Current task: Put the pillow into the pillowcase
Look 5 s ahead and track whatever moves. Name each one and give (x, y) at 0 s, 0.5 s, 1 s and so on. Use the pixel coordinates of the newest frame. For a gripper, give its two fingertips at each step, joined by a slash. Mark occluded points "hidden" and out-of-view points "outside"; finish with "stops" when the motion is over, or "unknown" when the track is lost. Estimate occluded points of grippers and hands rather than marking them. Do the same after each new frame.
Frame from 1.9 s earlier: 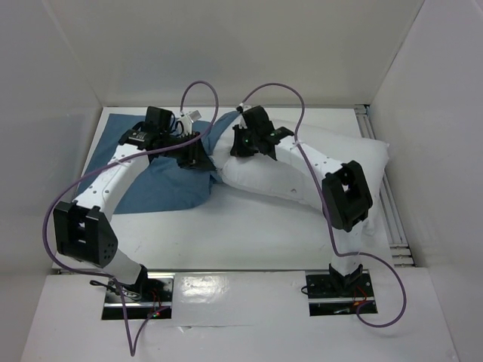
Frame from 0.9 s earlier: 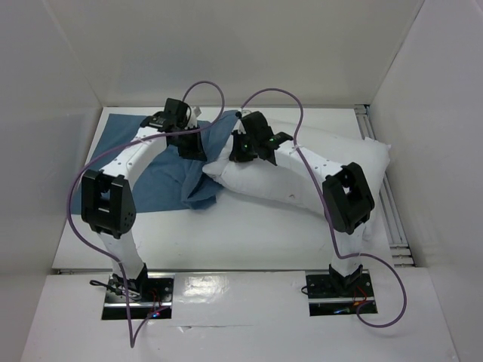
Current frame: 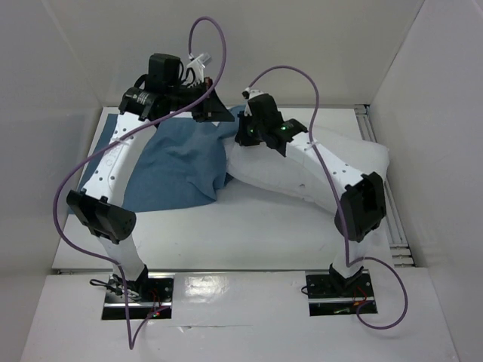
white pillow: (306, 166) (309, 169) (309, 169) (309, 169) (304, 164) (299, 164) (297, 163) (295, 163) (297, 171) (295, 172) (291, 175)
blue pillowcase: (157, 161) (164, 167) (162, 167) (159, 167) (157, 169) (156, 170) (156, 170) (157, 171) (161, 175) (162, 170) (160, 169)
robot's left gripper: (233, 118)/(233, 118) (226, 121)/(236, 118) (218, 157)/(234, 156) (227, 144)/(227, 144) (230, 139)/(230, 139) (224, 132)/(224, 132) (222, 124)/(222, 124) (224, 125)/(224, 125) (223, 130)/(223, 130) (222, 131)/(222, 131) (220, 133)/(220, 133)
robot's right gripper: (237, 139)/(237, 139) (244, 150)/(244, 150) (241, 157)/(241, 157) (242, 154)/(242, 154) (237, 126)/(237, 126) (228, 147)/(228, 147) (220, 147)/(237, 144) (257, 118)/(282, 118) (250, 147)/(263, 145) (267, 137)/(267, 137) (259, 132)/(278, 130)

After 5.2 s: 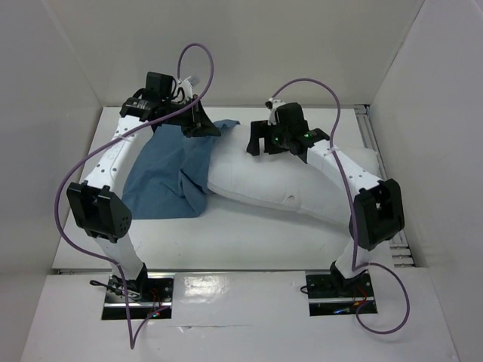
white pillow: (288, 176) (288, 178) (289, 188) (287, 198) (285, 205) stops
robot's left gripper: (220, 134)/(220, 134) (220, 133)/(220, 133) (221, 132)/(221, 132) (220, 136)/(231, 129) (212, 122)/(213, 122) (211, 113)/(231, 114) (227, 134)/(235, 137) (247, 126)/(247, 126) (270, 134)/(270, 134) (258, 123)/(274, 123) (200, 147)/(211, 145)
robot's right gripper: (247, 150)/(268, 147) (250, 147)/(253, 147) (256, 148)/(256, 148) (246, 170)/(246, 170) (246, 174)/(246, 174) (246, 175)/(246, 175) (247, 175)/(247, 175) (246, 177)/(246, 177) (246, 178)/(246, 178) (246, 179)/(246, 179) (248, 175)/(248, 175)

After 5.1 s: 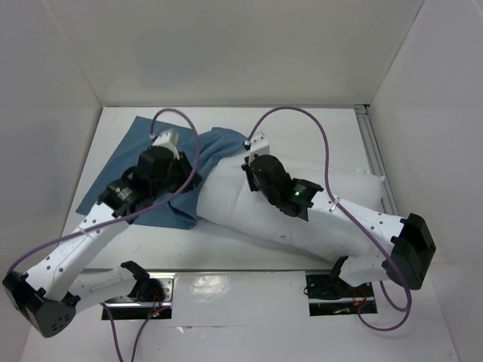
white pillow: (287, 205) (288, 202) (288, 200) (290, 188) (293, 161) (294, 155) (295, 150) (294, 141) (286, 131) (283, 145) (281, 145)
blue pillowcase: (151, 174) (151, 173) (151, 171) (150, 169) (150, 165) (151, 166) (153, 167) (154, 168) (157, 174) (157, 183) (157, 183)
robot's left gripper: (196, 177)/(201, 176) (185, 211)/(205, 207) (188, 208)/(199, 206) (194, 200)/(194, 200) (226, 161)/(226, 161) (218, 203)/(218, 203) (216, 197)/(216, 197) (228, 150)/(228, 150) (235, 184)/(235, 184) (230, 150)/(230, 150) (201, 158)/(211, 156)
robot's right gripper: (251, 169)/(251, 169) (250, 161)/(250, 161) (250, 158)/(250, 158) (251, 155)/(251, 155) (256, 122)/(256, 122) (236, 134)/(261, 129) (227, 194)/(245, 181) (242, 133)/(242, 133) (236, 182)/(236, 182) (238, 193)/(238, 193) (240, 194)/(240, 194)

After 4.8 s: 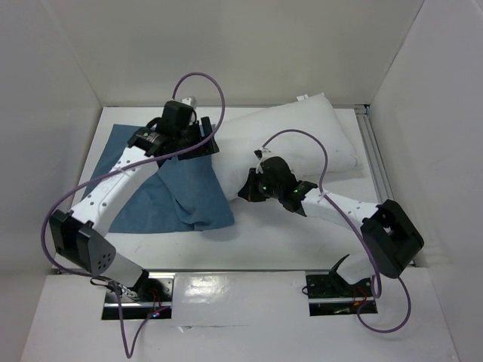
white pillow: (281, 145) (281, 147) (280, 151) (281, 154) (282, 157) (282, 157) (282, 157) (284, 154) (278, 136) (269, 159) (262, 172)
blue pillowcase: (157, 183) (159, 177) (164, 166) (166, 160) (167, 157) (166, 157) (166, 157) (166, 157) (172, 146) (174, 161) (179, 167)
robot's left gripper: (198, 153)/(218, 149) (215, 149)/(215, 149) (262, 116)/(262, 116) (223, 121)/(240, 117) (198, 99)/(198, 99) (195, 205)/(213, 203) (204, 191)/(216, 190) (217, 174)/(217, 174) (254, 106)/(254, 106) (241, 200)/(257, 200) (253, 158)/(253, 158)
robot's right gripper: (239, 194)/(239, 194) (238, 191)/(238, 191) (228, 170)/(228, 170) (209, 166)/(229, 162) (265, 146)/(293, 150) (306, 168)/(331, 178) (295, 179)/(321, 186) (303, 180)/(303, 180) (299, 125)/(299, 125) (285, 192)/(285, 192) (279, 182)/(301, 184)

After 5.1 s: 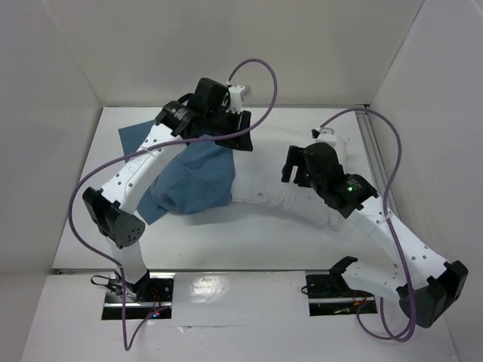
white pillow: (261, 173) (261, 173) (261, 173) (259, 167) (290, 155) (255, 160) (255, 160) (255, 160) (255, 160) (255, 152) (254, 142)
blue pillowcase: (180, 167) (180, 164) (180, 164) (181, 152) (204, 145) (184, 134) (184, 134) (184, 133) stops
robot's left gripper: (239, 145)/(252, 148) (219, 121)/(240, 124) (222, 123)/(222, 123) (260, 124)/(260, 124) (284, 134)/(284, 134) (277, 141)/(300, 149) (198, 140)/(218, 142) (188, 172)/(207, 170) (200, 164)/(200, 164) (222, 169)/(222, 169) (244, 142)/(244, 142)
robot's right gripper: (284, 169)/(309, 173) (327, 148)/(352, 160) (324, 171)/(331, 175) (302, 169)/(302, 169) (320, 152)/(320, 152) (308, 174)/(310, 174) (307, 154)/(330, 165) (305, 176)/(328, 187) (300, 184)/(322, 195) (279, 193)/(279, 193) (282, 172)/(282, 172)

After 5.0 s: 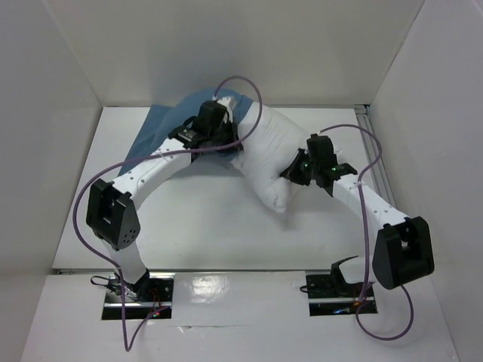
white pillow: (255, 143) (250, 156) (244, 179) (234, 169) (234, 141) (235, 139) (235, 140) (236, 136) (247, 140) (259, 159) (260, 176)
blue pillowcase: (181, 133) (181, 149) (171, 171) (164, 160) (157, 143) (154, 143) (151, 144) (157, 138) (181, 146) (191, 166) (189, 163)
robot's left gripper: (243, 148)/(243, 148) (242, 137)/(242, 137) (213, 184)/(213, 184) (216, 125)/(235, 125) (175, 89)/(191, 87) (166, 132)/(192, 132) (154, 133)/(175, 133) (186, 125)/(186, 125) (250, 105)/(250, 105) (268, 152)/(282, 153) (188, 108)/(211, 109)
robot's right gripper: (281, 175)/(281, 175) (297, 163)/(297, 163) (308, 192)/(308, 192) (281, 147)/(293, 160) (339, 116)/(353, 134) (318, 134)/(337, 147) (313, 147)/(332, 159) (277, 155)/(283, 158) (279, 118)/(279, 118) (294, 178)/(308, 182) (261, 137)/(287, 139)

